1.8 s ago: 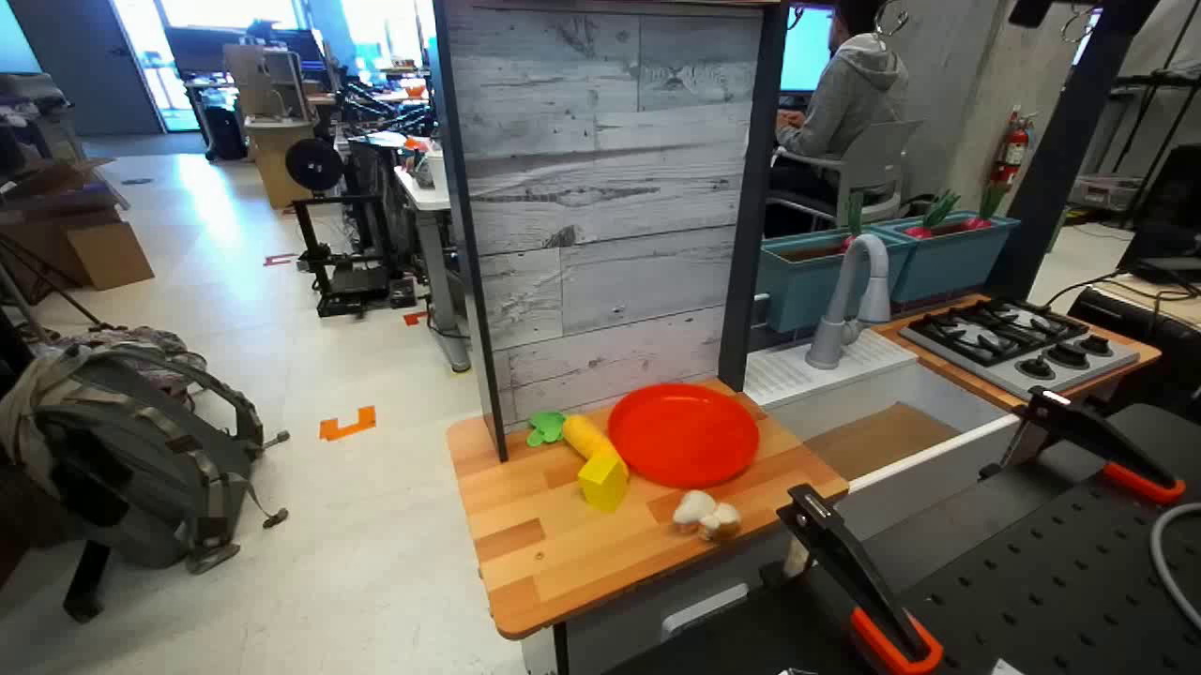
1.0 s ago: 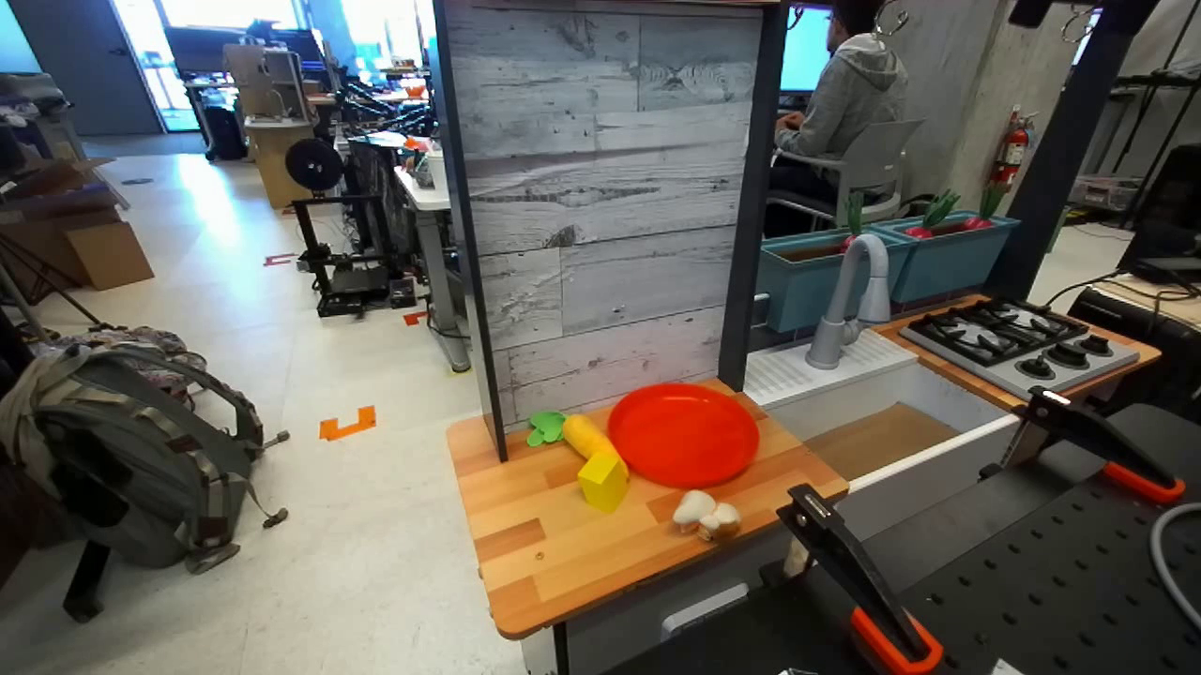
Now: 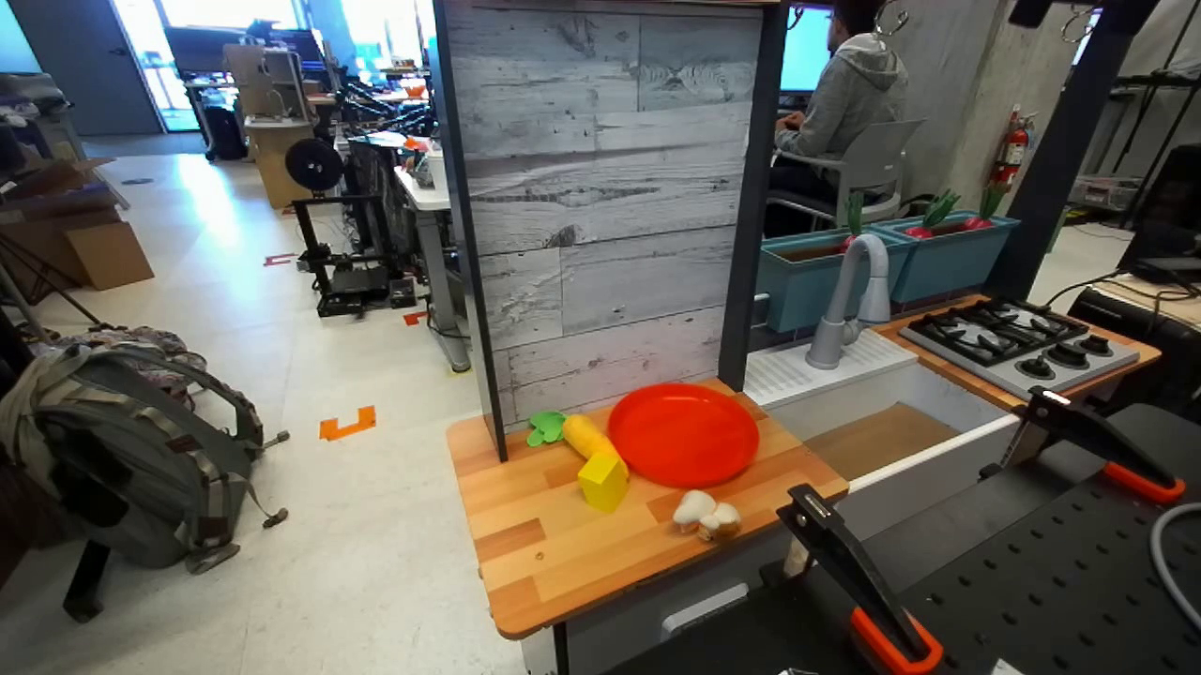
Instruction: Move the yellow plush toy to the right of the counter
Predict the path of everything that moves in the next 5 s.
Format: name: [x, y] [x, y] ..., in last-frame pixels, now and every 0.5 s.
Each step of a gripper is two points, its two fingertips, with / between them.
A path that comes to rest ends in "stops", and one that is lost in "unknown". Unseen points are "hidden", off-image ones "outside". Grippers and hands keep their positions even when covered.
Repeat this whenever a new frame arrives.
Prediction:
gripper: [1120, 30]/[1031, 26] [1120, 30]/[1031, 26] [1120, 30]/[1031, 26] [1120, 30]/[1031, 26] [1120, 30]/[1031, 26] [1049, 137]/[964, 141] [891, 293]/[815, 311] [774, 410]/[700, 434] [687, 451]/[614, 475] [627, 476]/[554, 500] [609, 477]/[536, 497]

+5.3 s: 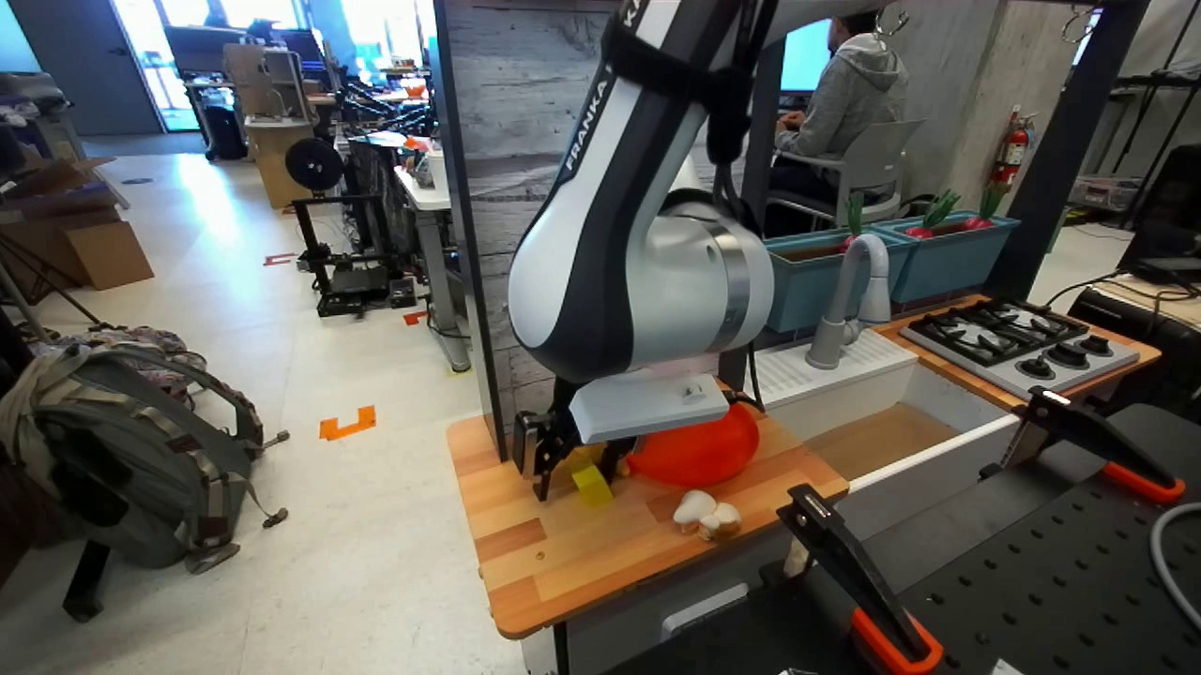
yellow block toy: [593, 478] [589, 472] [589, 472] [605, 457] [671, 405] [765, 380] [820, 405] [825, 432] [817, 441] [800, 439] [789, 442]
gripper: [603, 478]/[542, 495] [590, 479]/[566, 485] [589, 479]/[566, 485] [600, 469]/[576, 476] [673, 404]/[650, 410] [768, 386]/[746, 390] [819, 415]/[798, 418] [827, 447]/[805, 452] [816, 448]/[795, 452] [796, 449]/[776, 453] [793, 448]/[767, 454]

